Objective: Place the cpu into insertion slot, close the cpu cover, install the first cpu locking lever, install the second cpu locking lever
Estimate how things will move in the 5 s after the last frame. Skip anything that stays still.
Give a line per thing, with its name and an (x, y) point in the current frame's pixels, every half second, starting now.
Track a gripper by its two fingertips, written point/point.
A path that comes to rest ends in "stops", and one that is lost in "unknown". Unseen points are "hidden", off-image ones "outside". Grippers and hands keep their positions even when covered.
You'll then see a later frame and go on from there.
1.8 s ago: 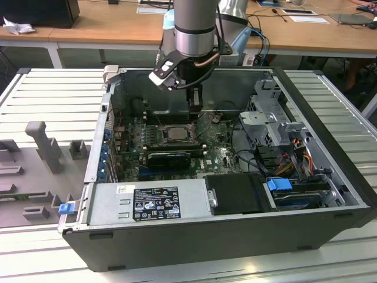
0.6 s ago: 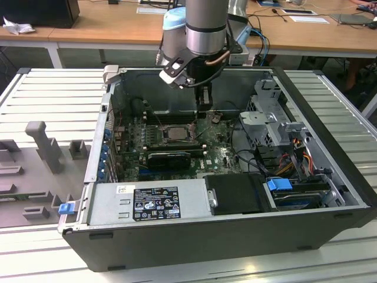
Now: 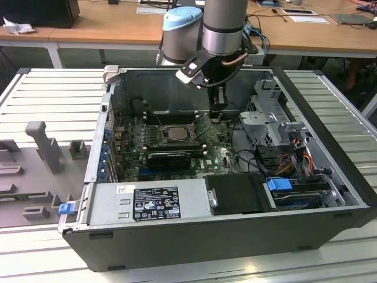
metal CPU socket cover: (201, 126) (201, 126) (201, 125) (200, 125) (199, 124) (199, 124) (198, 124) (197, 124) (196, 124) (194, 124) (193, 124)
gripper: (212, 118)/(212, 118) (216, 120)/(216, 120) (215, 121)/(214, 121) (213, 121)/(213, 121) (212, 121)/(212, 121) (211, 121)/(211, 121) (211, 121)/(211, 121) (209, 121)/(209, 121) (208, 121)/(208, 121) (206, 122)/(206, 121) (203, 122)/(203, 121)

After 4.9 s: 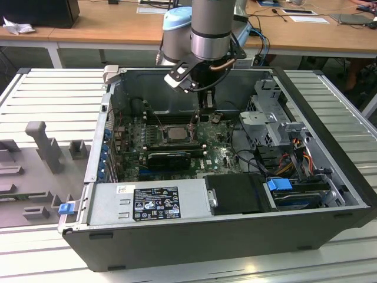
metal CPU socket cover: (193, 124) (192, 124) (191, 124) (191, 124) (189, 125) (181, 131) (178, 133) stops
gripper: (204, 122)/(204, 121) (202, 122)/(202, 121) (200, 122)/(200, 121) (199, 122)/(199, 121) (198, 122)/(198, 122) (197, 122)/(197, 122) (195, 122)/(195, 122) (191, 125)/(191, 125) (183, 128)/(183, 128) (177, 128)/(177, 128) (175, 127)/(175, 127)

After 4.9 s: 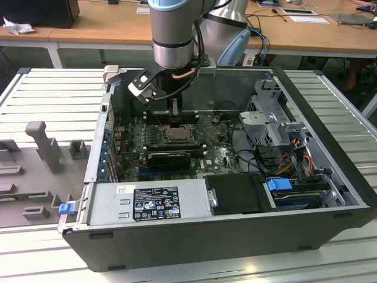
gripper: (175, 128)/(175, 128) (175, 126)/(175, 126) (175, 125)/(175, 125) (175, 123)/(175, 123) (176, 120)/(176, 120) (176, 115)/(176, 115) stops

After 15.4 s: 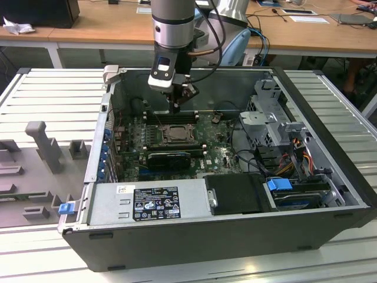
gripper: (175, 113)/(175, 113) (175, 113)/(174, 113) (174, 113)/(174, 113) (174, 113)/(174, 113) (173, 113)/(173, 113) (172, 113)/(172, 113) (172, 114)/(172, 114) (169, 114)/(169, 114) (158, 115)/(158, 115) (153, 115)/(152, 115) (149, 115)/(148, 115)

